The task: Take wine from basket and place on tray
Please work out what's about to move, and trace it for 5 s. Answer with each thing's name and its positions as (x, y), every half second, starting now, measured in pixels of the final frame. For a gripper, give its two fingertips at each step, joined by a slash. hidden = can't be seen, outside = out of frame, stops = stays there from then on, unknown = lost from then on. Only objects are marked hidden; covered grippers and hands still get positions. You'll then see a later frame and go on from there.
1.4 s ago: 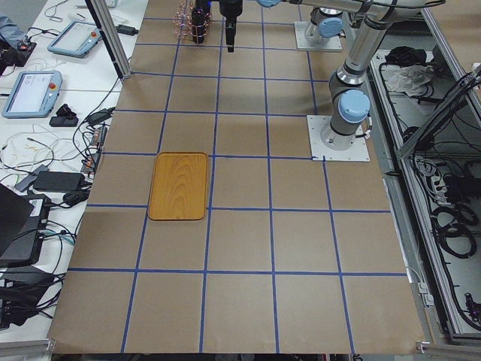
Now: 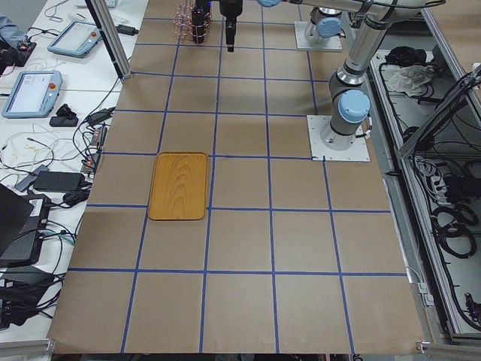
dark wine bottle: (204, 13) (204, 13) (204, 13) (204, 13) (204, 13) (204, 13) (204, 13) (204, 13) (204, 13) (204, 12) (204, 2)

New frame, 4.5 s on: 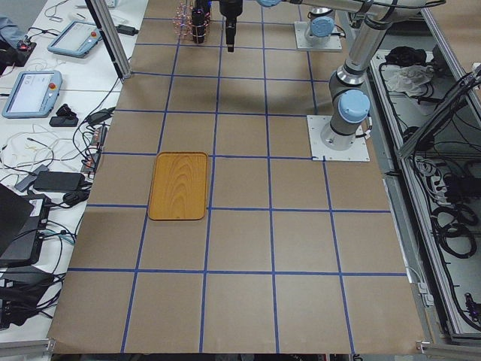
dark wine bottle: (204, 13) (204, 3) hidden hidden hidden (218, 20) (221, 40) (227, 60) (228, 70) (228, 77) (229, 84)
robot's right gripper: outside outside outside outside outside outside (226, 20)/(226, 17) (232, 42)/(232, 37) (234, 58)/(234, 54) (233, 62)/(233, 58) (235, 66)/(235, 62)

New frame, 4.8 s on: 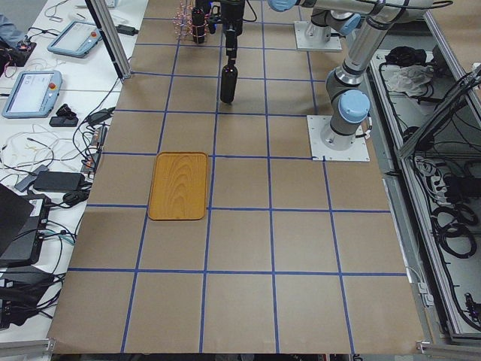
robot's left gripper: (229, 55)/(230, 40) (229, 55)/(231, 40) (230, 55)/(231, 40) (230, 55)/(231, 40) (231, 56)/(231, 41) (235, 56)/(233, 42) (234, 64)/(233, 50) (228, 72)/(227, 58) (229, 74)/(227, 61) (231, 75)/(229, 64) (231, 72)/(230, 67)
robot's right gripper: (234, 63)/(234, 59) (236, 68)/(236, 63) (237, 63)/(237, 51) (232, 45)/(232, 33) (220, 15)/(221, 3) outside outside outside outside stops

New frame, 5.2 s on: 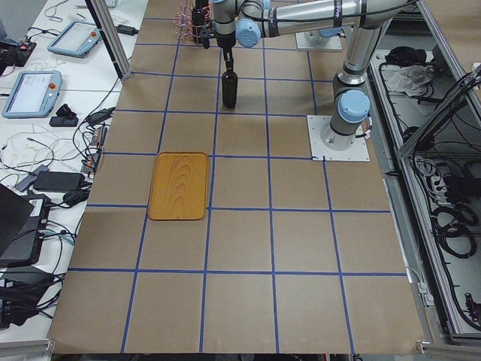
dark wine bottle: (229, 86) (214, 109) (199, 132) (183, 154) (180, 160) (180, 163) stops
robot's left gripper: (230, 72)/(230, 67) (220, 73)/(219, 68) (203, 111)/(204, 104) (180, 140)/(181, 133) (176, 148)/(178, 141) (176, 151)/(178, 144) (175, 153)/(178, 139) (177, 136)/(182, 115) (190, 82)/(194, 64) (218, 49)/(221, 34) (224, 46)/(227, 32)

